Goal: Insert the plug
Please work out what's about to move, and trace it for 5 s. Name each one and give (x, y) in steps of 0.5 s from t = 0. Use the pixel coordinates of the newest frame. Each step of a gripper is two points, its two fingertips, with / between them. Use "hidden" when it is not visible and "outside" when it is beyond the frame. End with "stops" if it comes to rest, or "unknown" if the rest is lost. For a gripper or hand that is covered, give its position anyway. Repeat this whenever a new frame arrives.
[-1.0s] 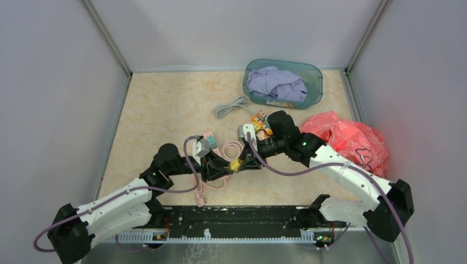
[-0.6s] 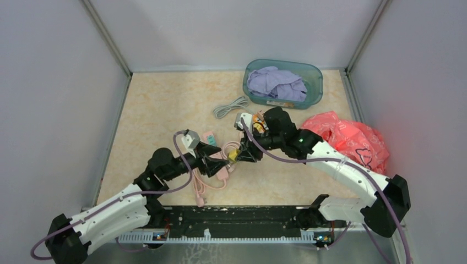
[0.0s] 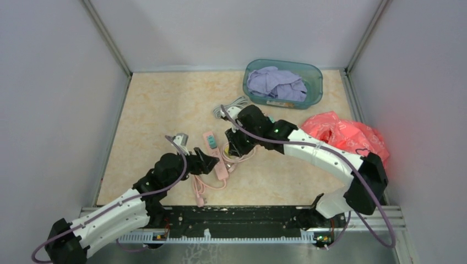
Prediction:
yellow plug: (228, 152) (226, 158) (223, 159) (221, 160) (220, 160) (219, 160) (218, 160) (218, 160) hidden hidden hidden
robot's left gripper: (206, 157)/(218, 158) (205, 166)/(214, 163) (209, 169)/(214, 166) (211, 169)/(215, 167) (213, 168)/(216, 166) (215, 168)/(217, 166) (214, 168)/(215, 167) (214, 169)/(214, 168) (214, 169)/(215, 168) (213, 169)/(215, 168) (209, 169)/(211, 167)
robot's right gripper: (230, 153)/(233, 149) (227, 156)/(231, 154) (222, 159)/(226, 157) (219, 160)/(223, 158) (218, 160)/(222, 157) (218, 160)/(222, 158) (217, 161)/(221, 158) (217, 161)/(221, 158) (218, 163)/(223, 160) (217, 162)/(221, 159) (215, 160)/(223, 156)

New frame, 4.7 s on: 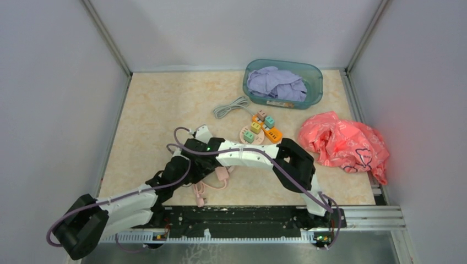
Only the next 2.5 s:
robot's left gripper: (212, 170)/(214, 168) (203, 165)/(208, 162) (181, 152)/(196, 144) (154, 133)/(172, 126) (140, 137)/(162, 133) (140, 136)/(162, 133)
robot's right gripper: (217, 161)/(221, 158) (214, 153)/(226, 146) (258, 124)/(280, 122) (295, 122)/(320, 125) (315, 128)/(341, 134) (317, 127)/(343, 133)

